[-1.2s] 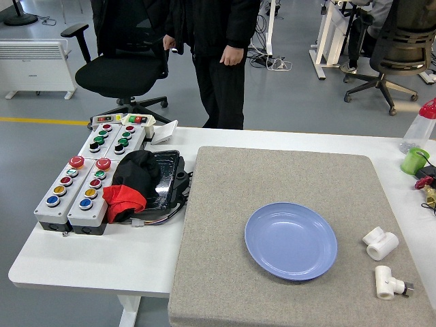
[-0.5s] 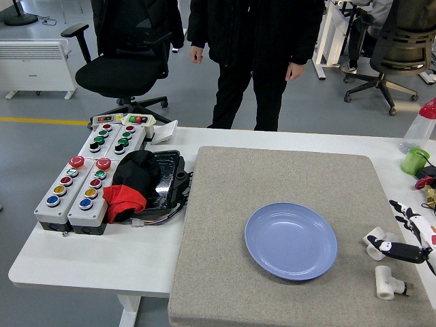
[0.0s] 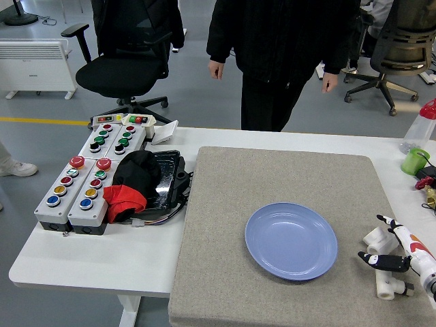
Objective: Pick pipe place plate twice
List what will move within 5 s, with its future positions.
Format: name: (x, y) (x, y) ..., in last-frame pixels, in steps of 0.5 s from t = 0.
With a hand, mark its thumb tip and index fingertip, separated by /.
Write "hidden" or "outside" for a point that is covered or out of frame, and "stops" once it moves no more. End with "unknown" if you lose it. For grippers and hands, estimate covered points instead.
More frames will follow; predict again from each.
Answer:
white Y-shaped pipe fitting: (380, 244) (377, 242) (351, 223) (311, 231) (293, 245) stops
white T-shaped pipe valve with metal end: (391, 283) (391, 283) (391, 283) (391, 283) (391, 283) (391, 283) (391, 283) (391, 283) (390, 278) (355, 247) (301, 209)
white and black robot hand: (358, 253)/(377, 216) (358, 248)/(368, 220) (333, 229)/(340, 205) (295, 240)/(298, 213) (277, 247)/(284, 204) (306, 259)/(318, 206) (354, 285)/(369, 231) (370, 296)/(377, 253) (372, 290)/(376, 257) (337, 259)/(339, 231) (284, 223)/(285, 198)
human hand on the left: (221, 78)/(216, 78) (263, 125)/(258, 128) (278, 121)/(272, 124) (284, 101)/(280, 101) (276, 98)/(273, 97) (282, 83)/(280, 89) (301, 52)/(302, 67) (313, 57)/(320, 64) (296, 80)/(295, 82) (291, 94)/(287, 95) (302, 93)/(300, 94)
human hand on the right: (324, 91)/(327, 91) outside (388, 109)/(393, 108) (376, 117)/(384, 120) (370, 121)/(377, 122) (371, 102)/(370, 106) (371, 72)/(361, 84) (355, 68)/(346, 73) (358, 98)/(357, 102) (362, 123)/(369, 126) (368, 127)/(376, 130)

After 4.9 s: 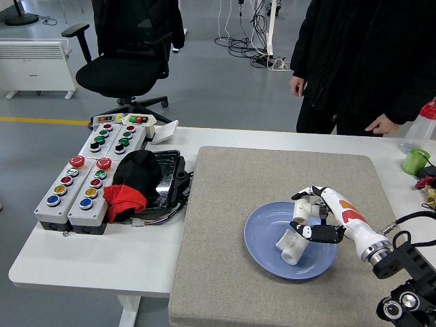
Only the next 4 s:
white T-shaped pipe valve with metal end: (308, 210) (273, 208) (274, 221) (270, 225) stops
white and black robot hand: (290, 223)/(292, 198) (258, 223)/(258, 199) (258, 232)/(258, 202) (259, 215)/(275, 174) (360, 154)/(376, 126) outside outside outside outside
human hand on the left: (300, 95)/(297, 95) (307, 89)/(313, 88) (310, 63)/(315, 62) (307, 73)/(311, 72) (314, 84)/(318, 83) (319, 98)/(323, 95) (319, 95)/(315, 102) (364, 39)/(364, 62) (336, 93)/(328, 112)
human hand on the right: (366, 129)/(374, 131) (375, 119)/(382, 122) (369, 96)/(373, 97) (380, 99)/(386, 99) (394, 122)/(402, 123) outside outside outside outside

